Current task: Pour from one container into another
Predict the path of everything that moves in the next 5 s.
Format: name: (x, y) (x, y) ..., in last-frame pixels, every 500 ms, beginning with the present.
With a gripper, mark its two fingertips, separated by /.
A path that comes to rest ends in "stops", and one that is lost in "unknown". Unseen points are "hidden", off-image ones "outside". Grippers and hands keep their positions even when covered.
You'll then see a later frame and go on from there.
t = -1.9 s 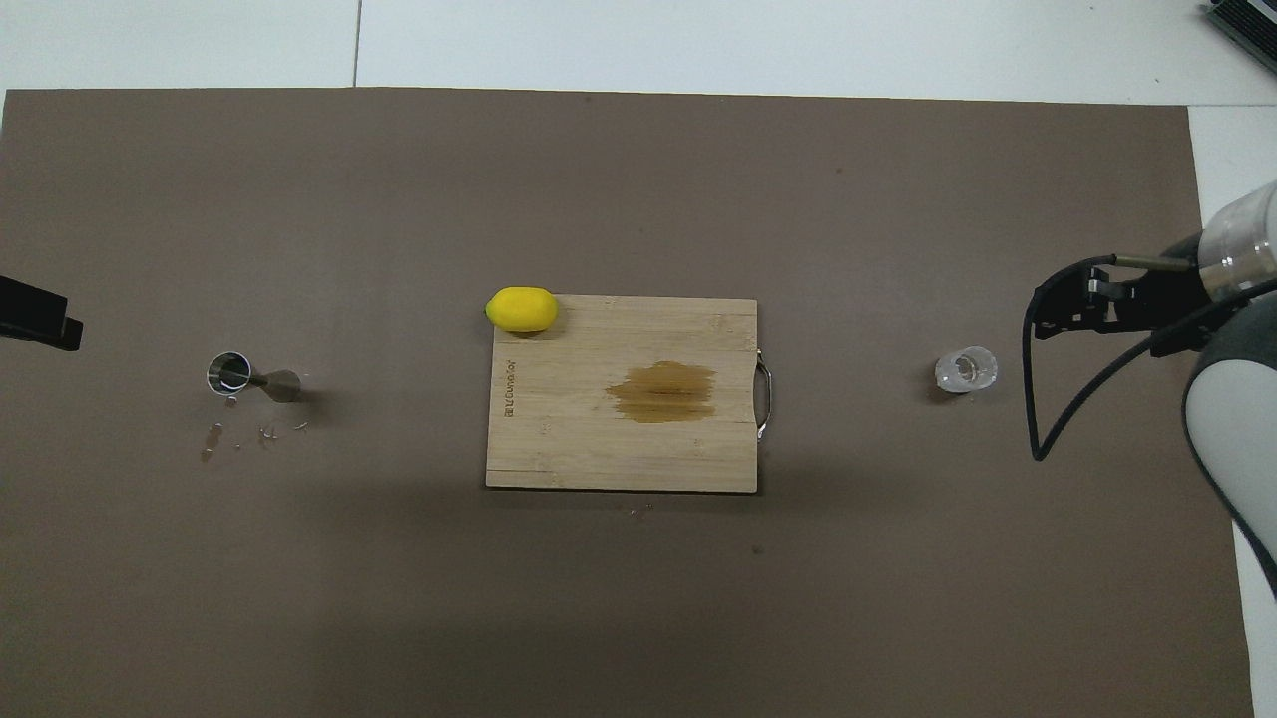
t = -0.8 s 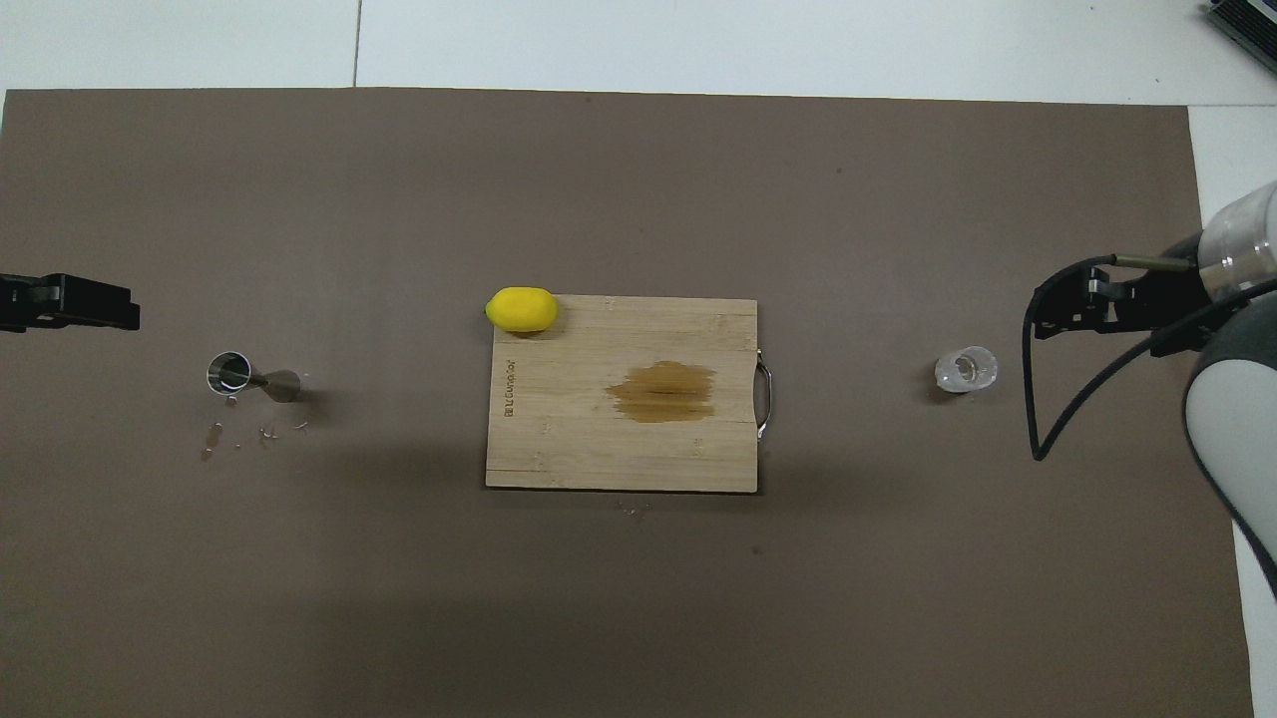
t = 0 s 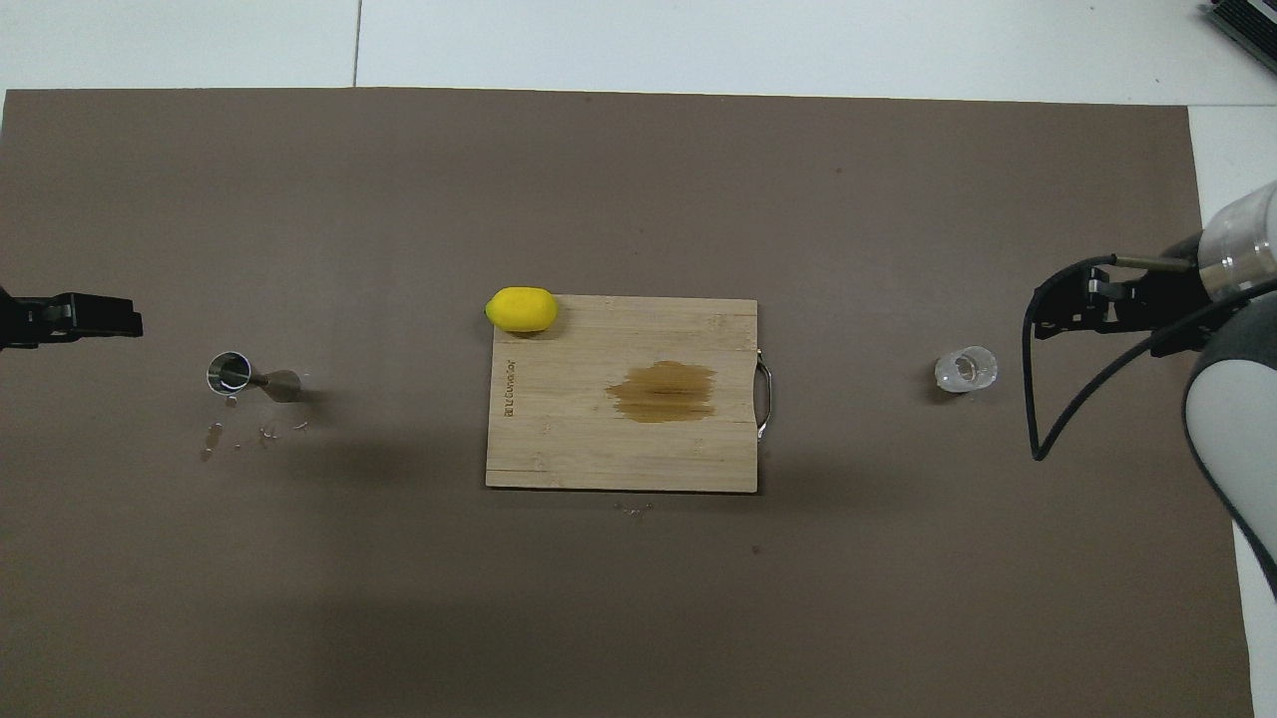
robot's left gripper: (129, 322)/(30, 334) (135, 345)/(37, 361) (133, 357)/(37, 369) (82, 375)/(21, 363) (68, 391)/(49, 359) (58, 413)/(68, 361) (138, 412)/(141, 341) (189, 418)/(186, 345) (215, 422)/(215, 347) (235, 415)/(235, 340) (243, 411)/(242, 343)

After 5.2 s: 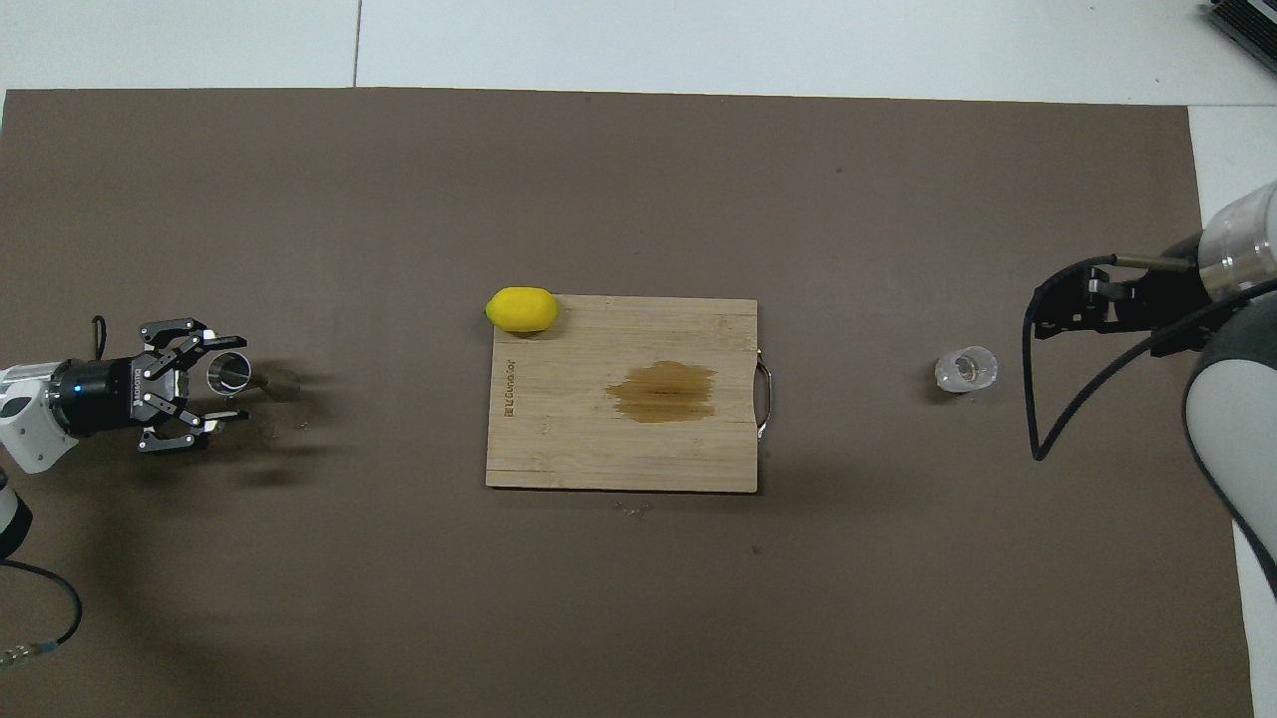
steel jigger: (253, 379) (253, 379) (253, 379) (260, 377) (336, 360) (459, 358) (580, 370) (677, 383) (675, 391) stops
robot's left gripper: (242, 410)/(241, 343) (240, 407)/(239, 345) (241, 396)/(239, 352) (246, 392)/(245, 351) (339, 370)/(342, 325) (463, 375)/(467, 329) (590, 387)/(585, 344) (699, 396)/(683, 355) (699, 407)/(683, 367) (698, 415)/(681, 373) (682, 443)/(651, 371)

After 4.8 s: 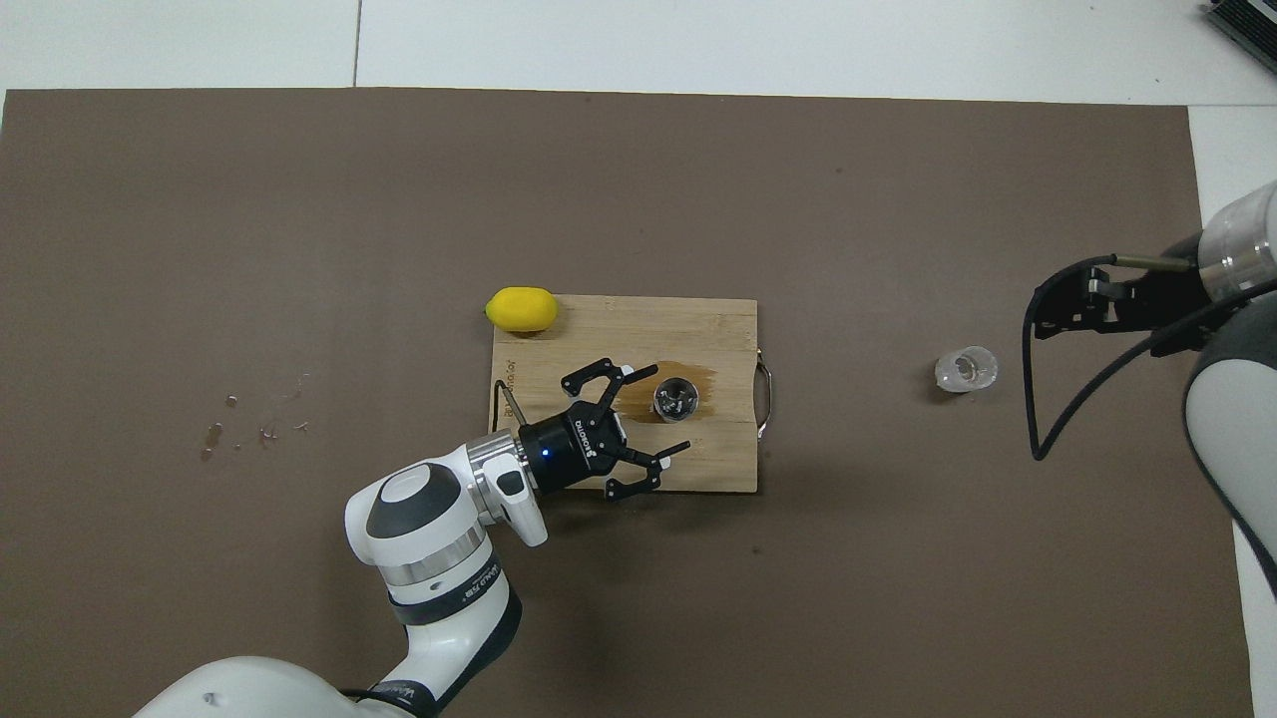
small clear glass: (966, 371) (966, 371) (966, 371) (966, 371) (966, 371) (966, 371) (966, 370) (966, 369) (955, 357) (868, 348) (769, 352)
robot's left gripper: (687, 435)/(658, 368) (630, 452)/(597, 379) (501, 469)/(478, 389) (325, 486)/(323, 401) (180, 474)/(201, 388) (104, 463)/(138, 378) (104, 440)/(128, 353) (61, 420)/(45, 337) (74, 374)/outside (130, 342)/(28, 334) (82, 323)/outside
robot's right gripper: (1151, 342)/(1043, 326) (1151, 342)/(1043, 326) (1197, 345)/(1090, 321) (1172, 360)/(1100, 293) (1088, 362)/(1046, 293) (1027, 385)/(1001, 319) (981, 399)/(962, 334) (961, 400)/(945, 343) (948, 382)/(940, 347) (856, 370)/(843, 332) (762, 372)/(742, 335)

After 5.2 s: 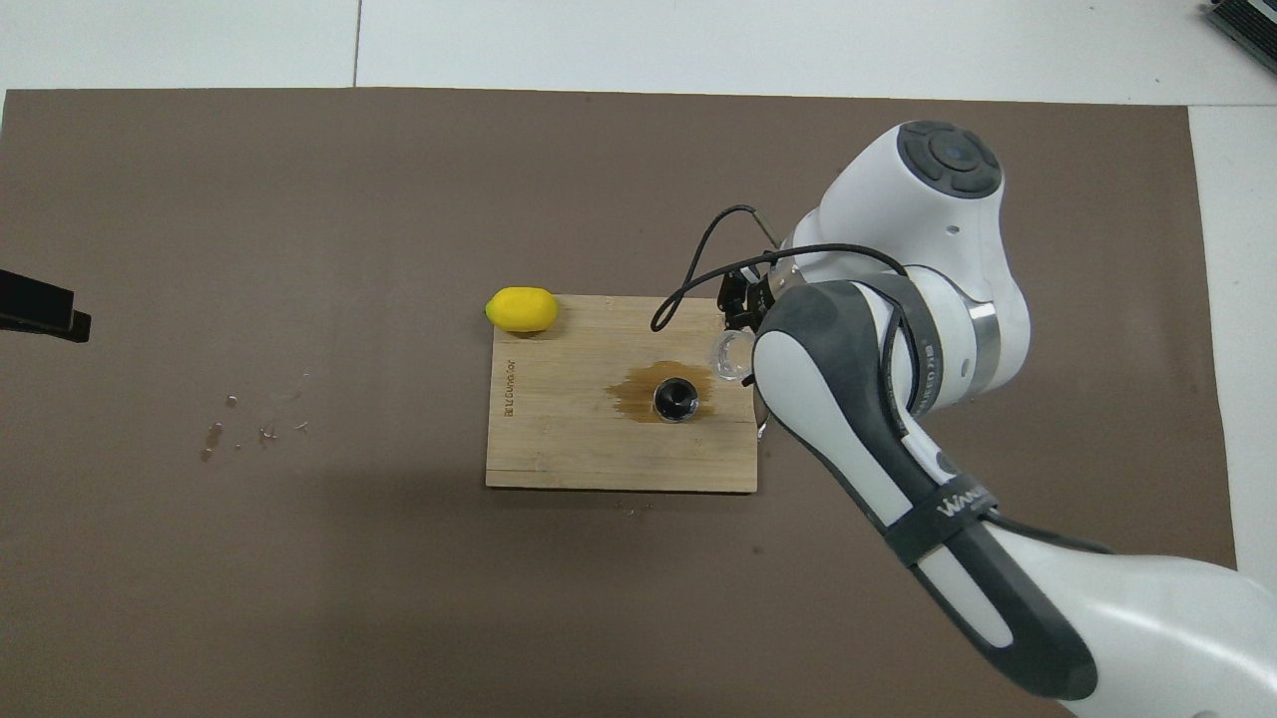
small clear glass: (740, 355) hidden hidden hidden hidden hidden hidden hidden (800, 336) (913, 339) (962, 369)
robot's left gripper: (73, 327)/outside (84, 335)/outside (92, 342)/outside (95, 344)/outside stops
robot's right gripper: (747, 377)/(725, 341) (745, 384)/(718, 351) (729, 389)/(700, 359) (740, 384)/(709, 356) (747, 390)/(714, 364) (746, 396)/(713, 371) (736, 394)/(708, 363) (741, 383)/(718, 349) (798, 353)/(785, 316) (910, 367)/(904, 330) (947, 391)/(941, 356)

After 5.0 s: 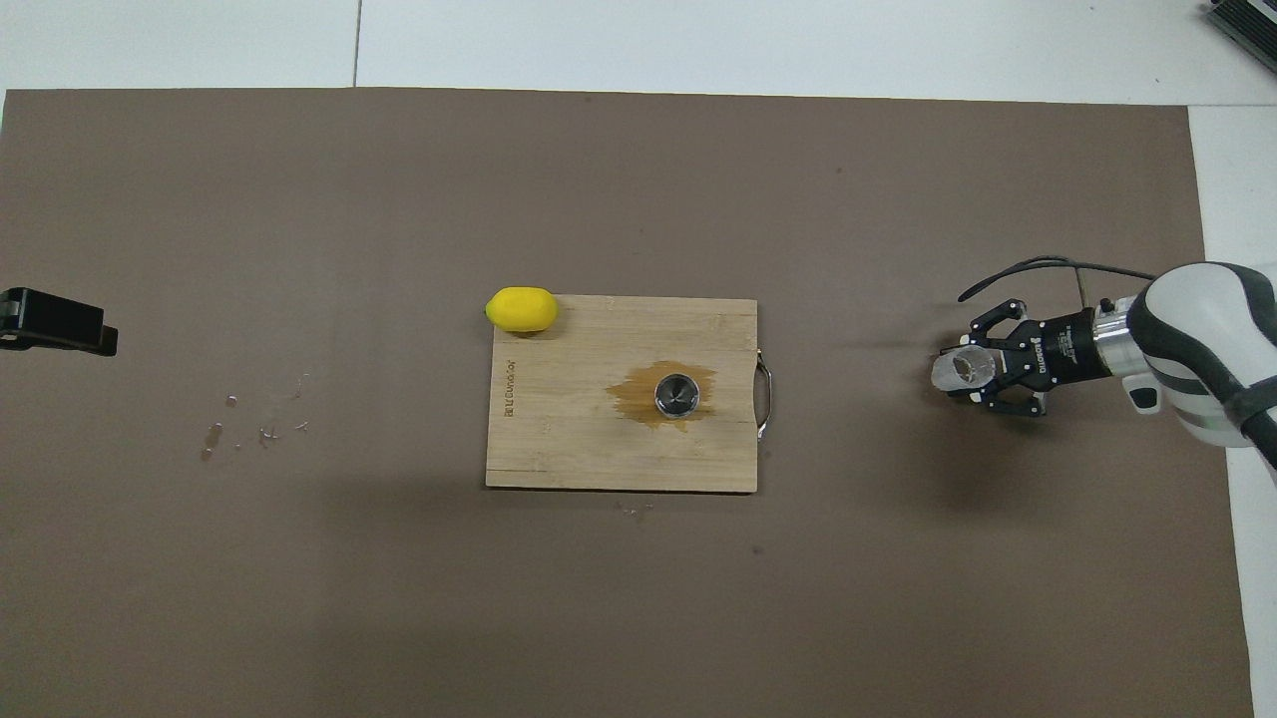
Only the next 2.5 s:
robot's right gripper: (948, 391)/(941, 355) (953, 404)/(944, 351) (1025, 403)/(1015, 334) (1053, 380)/(1006, 324) (1030, 341)/(951, 314) (1126, 323)/(1024, 293)

